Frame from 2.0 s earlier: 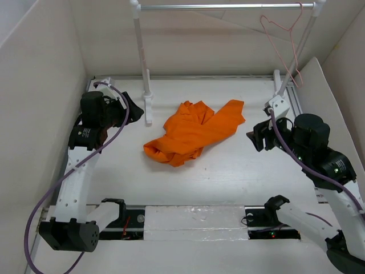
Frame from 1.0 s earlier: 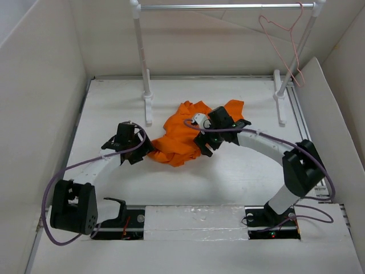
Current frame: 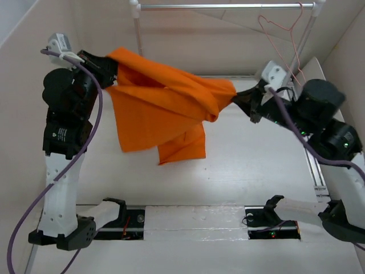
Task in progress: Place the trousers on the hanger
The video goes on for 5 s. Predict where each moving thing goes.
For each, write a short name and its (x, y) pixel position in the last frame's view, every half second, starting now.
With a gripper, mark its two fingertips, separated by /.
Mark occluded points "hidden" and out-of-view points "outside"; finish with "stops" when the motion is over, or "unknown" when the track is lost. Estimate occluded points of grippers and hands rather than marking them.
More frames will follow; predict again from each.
orange trousers: (168, 105) (177, 131) (176, 140) (202, 144) (207, 144) (206, 144) (206, 144) (199, 128) (156, 107) (192, 139) (210, 150)
robot's left gripper: (116, 56)/(118, 55) (153, 92)/(155, 92) (166, 93)/(168, 92) (203, 90)/(217, 87) (145, 101)/(159, 92) (143, 128)/(155, 119) (162, 126)/(172, 120) (148, 101)/(149, 100) (93, 60)/(94, 58) (152, 130)/(164, 126) (159, 122)/(173, 118)
robot's right gripper: (229, 92)/(229, 92) (229, 133)/(229, 133) (183, 175)/(183, 175) (248, 109)/(266, 102) (192, 151)/(198, 139) (164, 149)/(172, 136) (175, 144)/(175, 144) (238, 97)/(238, 97) (213, 60)/(213, 60) (271, 138)/(271, 138) (284, 127)/(288, 127)

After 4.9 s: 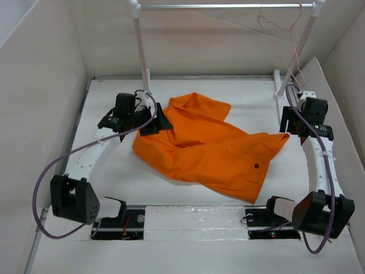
orange trousers: (210, 150) (210, 150) (209, 150) (201, 149) (197, 150) (197, 151) (200, 151) (207, 147) (208, 147) (207, 147) (188, 138)
robot's left gripper: (159, 131)/(173, 127) (164, 110)/(177, 105) (176, 102)/(177, 101) (159, 93)/(161, 92) (161, 97)/(172, 94) (124, 116)/(141, 106) (145, 120)/(158, 111) (159, 115)/(163, 112) (151, 102)/(164, 93) (159, 116)/(161, 115) (107, 95)/(109, 93)
robot's right gripper: (283, 126)/(299, 127) (226, 153)/(236, 146) (225, 168)/(235, 163) (237, 161)/(248, 159) (242, 146)/(256, 144) (248, 136)/(263, 137) (262, 132)/(262, 132) (267, 123)/(267, 123) (266, 124)/(266, 124) (262, 124)/(262, 124) (266, 121)/(266, 121)

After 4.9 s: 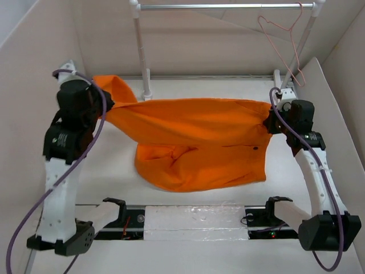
orange trousers: (187, 136) (196, 149) (210, 145) (211, 144) (211, 143) (203, 141) (202, 141) (201, 140) (197, 137) stops
robot's left gripper: (109, 94)/(111, 93) (128, 102)/(143, 97) (96, 137)/(109, 123) (109, 155)/(115, 138) (106, 114)/(107, 113) (82, 145)/(92, 127) (132, 134)/(143, 127) (159, 156)/(163, 153) (197, 126)/(205, 123) (164, 168)/(182, 163) (163, 174)/(175, 166)
robot's right gripper: (266, 121)/(266, 121) (268, 127)/(268, 127) (268, 112)/(275, 112) (239, 145)/(246, 143) (232, 156)/(238, 152) (242, 151)/(250, 148) (241, 150)/(242, 149) (235, 156)/(245, 152) (240, 141)/(244, 141) (246, 137)/(252, 137) (239, 137)/(246, 136)

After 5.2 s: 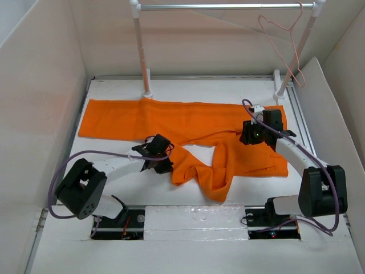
orange trousers: (196, 139) (190, 139) (181, 142) (176, 144) (176, 144) (178, 145) (192, 149) (194, 149) (193, 144) (192, 138) (192, 138)
robot's left gripper: (171, 170)/(172, 169) (137, 129)/(139, 128) (73, 151)/(78, 143) (126, 135)/(140, 124) (141, 140)/(155, 134) (143, 141)/(158, 135) (137, 141)/(152, 135) (140, 156)/(142, 155) (140, 141)/(142, 140) (116, 142)/(125, 132) (93, 180)/(94, 167)
robot's right gripper: (240, 139)/(246, 138) (241, 146)/(249, 145) (249, 140)/(260, 139) (281, 154)/(294, 159) (275, 166)/(283, 170) (299, 151)/(299, 151) (302, 156)/(312, 162) (235, 159)/(235, 159) (224, 146)/(224, 146) (220, 142)/(226, 138) (225, 157)/(229, 153)

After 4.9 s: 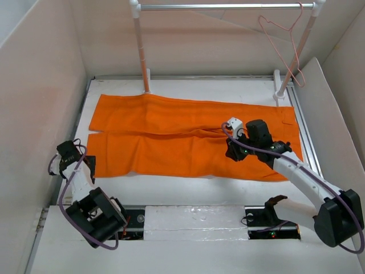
orange trousers: (192, 138) (192, 138) (196, 139) (199, 140) (200, 140) (200, 140) (200, 140) (199, 137) (197, 127) (198, 118) (198, 117)
robot's left gripper: (93, 179)/(94, 165) (96, 172)/(96, 170) (81, 144)/(81, 142) (106, 127)/(108, 126) (112, 130)/(113, 129) (107, 127)/(108, 126) (107, 129)/(108, 128) (101, 119)/(103, 118) (89, 116)/(91, 115) (87, 93)/(89, 92) (93, 115)/(108, 104)
robot's right gripper: (225, 154)/(228, 152) (232, 157)/(238, 152) (242, 164)/(251, 160) (277, 164)/(288, 168) (302, 178)/(311, 186) (297, 175)/(303, 180) (292, 172)/(292, 172) (314, 153)/(314, 153) (319, 126)/(319, 126) (302, 105)/(302, 105) (293, 99)/(306, 104)

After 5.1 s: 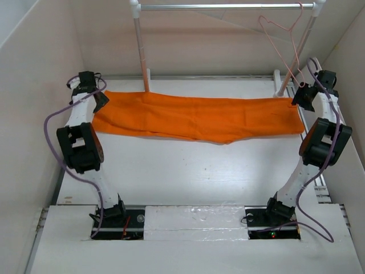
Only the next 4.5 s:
orange trousers: (197, 117) (197, 117) (196, 117) (191, 118) (193, 119) (198, 123) (201, 128) (201, 128) (200, 129) (187, 136)
robot's left gripper: (89, 117)/(102, 106) (100, 122)/(106, 113) (105, 118)/(105, 117) (86, 126)/(95, 115) (108, 120)/(118, 112) (100, 142)/(103, 139) (113, 146)/(118, 140) (118, 141)/(126, 129) (121, 136)/(121, 134) (106, 157)/(107, 154)
robot's right gripper: (294, 104)/(305, 108) (290, 116)/(290, 116) (268, 125)/(274, 125) (266, 126)/(278, 129) (280, 130)/(291, 136) (289, 141)/(289, 141) (297, 154)/(311, 165) (291, 153)/(302, 165) (296, 146)/(305, 157) (299, 152)/(299, 152)

